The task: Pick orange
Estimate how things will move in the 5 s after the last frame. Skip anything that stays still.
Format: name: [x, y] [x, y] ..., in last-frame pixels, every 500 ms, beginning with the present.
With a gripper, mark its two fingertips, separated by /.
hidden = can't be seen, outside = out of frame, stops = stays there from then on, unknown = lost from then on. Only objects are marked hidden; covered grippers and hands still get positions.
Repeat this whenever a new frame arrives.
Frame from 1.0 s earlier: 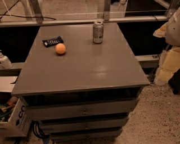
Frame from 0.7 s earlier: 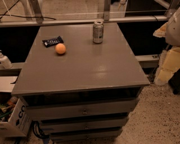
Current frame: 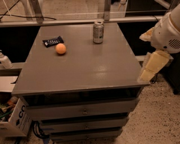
robot gripper: [142, 82]/[140, 38] [121, 81]/[123, 41] [100, 78]/[106, 44] [98, 78]/[105, 43] [93, 76]/[102, 43] [83, 70]/[94, 39] [75, 64]/[88, 36] [68, 59]/[81, 36] [61, 58]/[75, 37] [57, 58]/[71, 38] [55, 57]/[68, 39]

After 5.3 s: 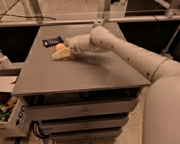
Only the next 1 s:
robot gripper: [53, 57]/[66, 40] [55, 52]/[62, 42] [56, 51]/[62, 42]

